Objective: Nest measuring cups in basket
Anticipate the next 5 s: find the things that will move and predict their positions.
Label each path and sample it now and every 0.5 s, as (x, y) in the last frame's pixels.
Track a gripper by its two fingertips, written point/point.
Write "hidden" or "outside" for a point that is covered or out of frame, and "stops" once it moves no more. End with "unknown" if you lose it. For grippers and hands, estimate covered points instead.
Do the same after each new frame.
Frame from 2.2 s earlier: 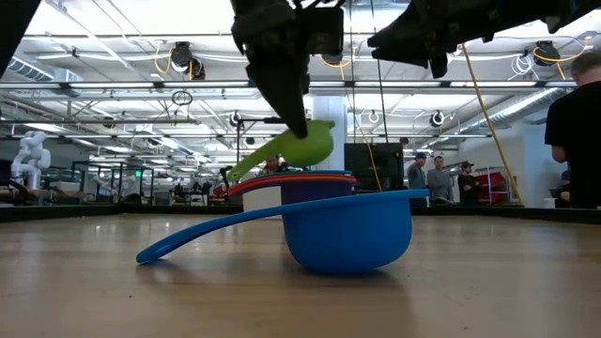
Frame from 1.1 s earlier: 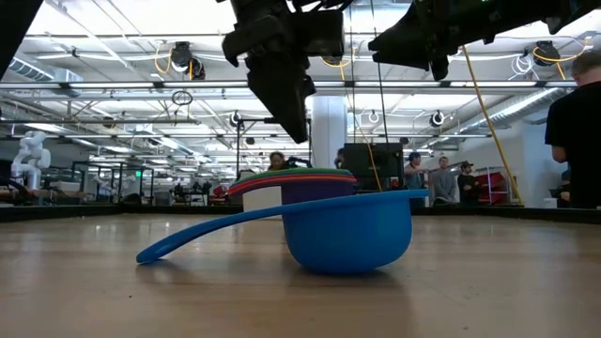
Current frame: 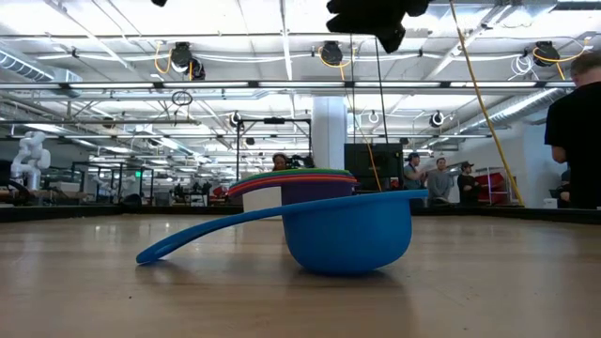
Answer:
blue measuring cup: (319, 228) (319, 228) (324, 228) (330, 229) (327, 196) (319, 142) (312, 108) (314, 149) (312, 158) (307, 169) (305, 176)
robot's left gripper: outside outside outside outside outside outside outside outside outside outside (204, 3)/(202, 1)
robot's right gripper: (327, 11)/(327, 26) (337, 72)/(331, 91) (333, 146)/(327, 160) (340, 172)/(337, 184) (353, 221)/(351, 228) (329, 144)/(329, 145) (317, 109)/(317, 110) (315, 149)/(315, 150) (316, 152)/(316, 153) (316, 153)/(315, 155) (314, 128)/(314, 132)

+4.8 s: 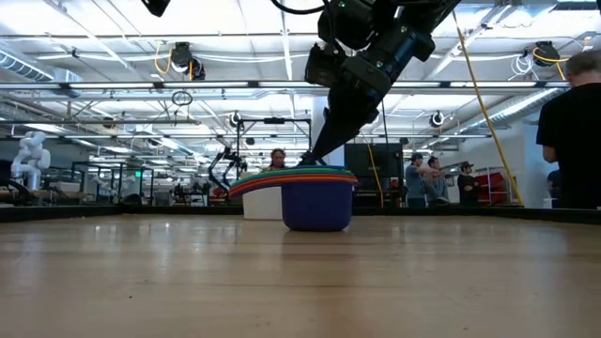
robot's left gripper: outside (241, 71)/(241, 70) (275, 159)/(275, 160) (277, 178)/(276, 179) (267, 185)/(266, 186) (248, 195)/(247, 196) (202, 163)/(201, 162) (89, 83)/(84, 80) outside outside outside
robot's right gripper: (316, 151)/(315, 154) (310, 80)/(311, 85) (312, 51)/(311, 58) (316, 60)/(316, 66) (319, 72)/(318, 78) (318, 72)/(318, 77) (318, 72)/(318, 78) (322, 68)/(320, 75) stops

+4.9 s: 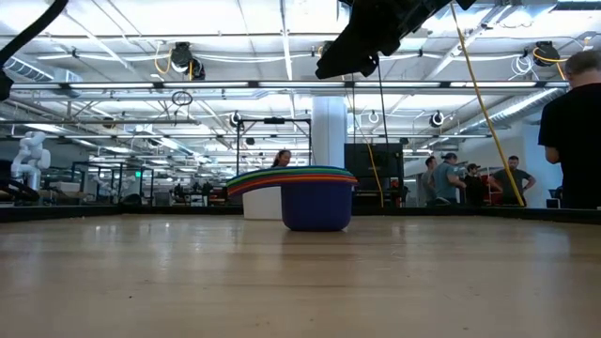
yellow measuring cup: hidden hidden (39, 143) (126, 128) (212, 113) (299, 98) (299, 141) (299, 167) stops
robot's left gripper: outside outside outside (148, 129)/(138, 116) (234, 87)/(230, 75) (254, 126)/(251, 118) (250, 171)/(247, 167) (260, 169)/(257, 164) (231, 131)/(224, 123) (262, 137)/(251, 127) (259, 194)/(248, 198)
robot's right gripper: (319, 65)/(318, 73) (318, 65)/(318, 72) (327, 35)/(327, 44) outside outside outside outside outside outside outside outside/(361, 4)

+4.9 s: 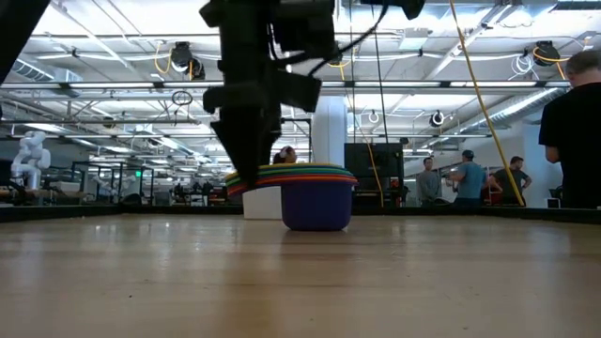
green measuring cup: (302, 184) (302, 184) (306, 173) (308, 149) (306, 126) (300, 133) (305, 158) (301, 157) (297, 156) (290, 146) (279, 123)
blue measuring cup: (303, 177) (303, 177) (306, 167) (308, 144) (306, 122) (300, 130) (305, 154) (301, 153) (297, 152) (290, 142) (279, 118)
yellow measuring cup: (299, 172) (299, 172) (302, 162) (305, 140) (303, 119) (299, 127) (303, 151) (300, 150) (296, 148) (289, 137) (276, 113)
purple measuring cup: (310, 204) (310, 204) (313, 194) (314, 171) (311, 145) (305, 148) (309, 172) (306, 171) (303, 171) (297, 163) (286, 145)
red measuring cup: (305, 197) (305, 197) (309, 187) (311, 163) (308, 138) (302, 143) (307, 167) (304, 166) (301, 166) (294, 157) (282, 137)
orange measuring cup: (304, 192) (304, 192) (308, 182) (310, 158) (307, 134) (301, 140) (306, 164) (303, 163) (300, 162) (293, 153) (281, 133)
teal measuring cup: (303, 188) (303, 188) (307, 178) (309, 154) (307, 130) (301, 136) (306, 161) (302, 159) (298, 158) (291, 149) (280, 128)
robot's left gripper: (262, 183)/(251, 185) (259, 205)/(253, 210) (260, 206)/(257, 208) (265, 171)/(263, 171) (270, 144)/(269, 143) (274, 150)/(274, 152) (280, 170)/(280, 171) (277, 193)/(277, 193) (280, 191)/(280, 191) (280, 149)/(280, 149) (276, 109)/(276, 110)
robot's right gripper: outside (362, 14)/(361, 23) outside/(368, 5) outside outside outside outside outside outside outside (387, 0)/(387, 9)

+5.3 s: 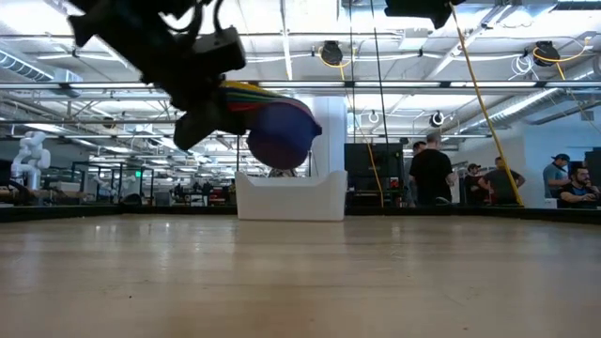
green measuring cup: (272, 110) (257, 147) (256, 168) (255, 168) (253, 168) (251, 169) (248, 172) (253, 168) (253, 158) (250, 178) (250, 178)
blue measuring cup: (272, 104) (257, 141) (256, 161) (255, 162) (253, 162) (251, 164) (248, 167) (253, 163) (255, 152) (250, 173) (250, 173)
yellow measuring cup: (268, 98) (254, 133) (252, 156) (250, 156) (249, 157) (247, 158) (243, 161) (248, 156) (250, 145) (244, 167) (244, 167)
purple measuring cup: (279, 133) (265, 174) (263, 195) (262, 195) (261, 194) (259, 194) (257, 196) (260, 197) (257, 189) (259, 204) (259, 204)
red measuring cup: (275, 125) (261, 164) (259, 186) (258, 185) (257, 184) (255, 185) (252, 187) (256, 186) (254, 178) (254, 195) (254, 195)
orange measuring cup: (274, 120) (260, 159) (258, 180) (257, 180) (256, 179) (254, 180) (250, 183) (255, 181) (254, 171) (253, 190) (253, 190)
teal measuring cup: (273, 115) (258, 153) (257, 174) (256, 173) (254, 173) (252, 174) (249, 177) (254, 174) (253, 165) (251, 184) (251, 184)
robot's left gripper: (248, 130)/(249, 132) (233, 157)/(233, 159) (227, 180)/(226, 188) (226, 187)/(225, 193) (225, 191)/(224, 196) (224, 192)/(223, 198) (221, 199)/(219, 206) (187, 212)/(171, 234) (141, 172)/(115, 173) (180, 110)/(158, 97) (195, 126)/(173, 107)
robot's right gripper: outside/(386, 7) (373, 7)/(373, 15) (370, 12)/(370, 21) (298, 75)/(301, 83) (277, 144)/(280, 149) (278, 148)/(278, 149) (272, 170)/(272, 170) (274, 173)/(274, 173) (274, 173)/(274, 173) (267, 150)/(267, 150) (279, 100)/(279, 100)

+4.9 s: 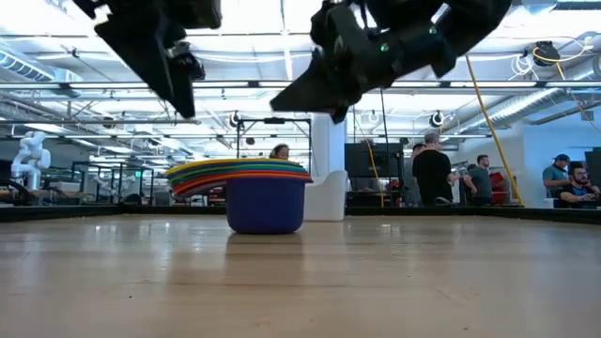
green measuring cup: (250, 178) (250, 178) (250, 178) (250, 178) (253, 178) (253, 178) (253, 168) (265, 124) (285, 111) (294, 151) (296, 178)
blue measuring cup: (250, 173) (250, 173) (250, 173) (250, 173) (253, 173) (253, 172) (253, 162) (265, 119) (284, 107) (293, 148) (295, 175)
yellow measuring cup: (244, 167) (244, 167) (244, 167) (245, 167) (248, 167) (249, 167) (249, 158) (262, 115) (281, 104) (291, 145) (293, 172)
purple measuring cup: (259, 204) (259, 204) (259, 204) (260, 204) (262, 204) (263, 202) (263, 192) (273, 142) (290, 125) (299, 164) (301, 191)
red measuring cup: (254, 195) (254, 195) (254, 195) (255, 195) (257, 195) (258, 194) (258, 184) (269, 135) (288, 120) (297, 159) (299, 187)
orange measuring cup: (253, 190) (253, 190) (253, 190) (253, 190) (255, 190) (256, 189) (256, 179) (268, 131) (287, 117) (296, 157) (298, 184)
teal measuring cup: (251, 184) (251, 184) (251, 184) (251, 184) (254, 184) (254, 183) (254, 173) (266, 127) (286, 113) (295, 154) (297, 181)
robot's left gripper: (192, 118)/(170, 98) (209, 168)/(183, 160) (214, 181)/(193, 174) (207, 209)/(182, 205) (201, 209)/(191, 208) (200, 209)/(192, 209) (200, 202)/(191, 201) (223, 150)/(217, 147) (255, 134)/(251, 133) (266, 177)/(262, 178) (270, 198)/(266, 200)
robot's right gripper: (274, 107)/(274, 107) (307, 64)/(307, 64) (312, 58)/(312, 58) (313, 60)/(313, 60) (313, 60)/(313, 60) (313, 60)/(313, 60) (330, 47)/(330, 47) (362, 7)/(362, 7) (369, 1)/(369, 1) (370, 6)/(370, 6) (370, 6)/(370, 6)

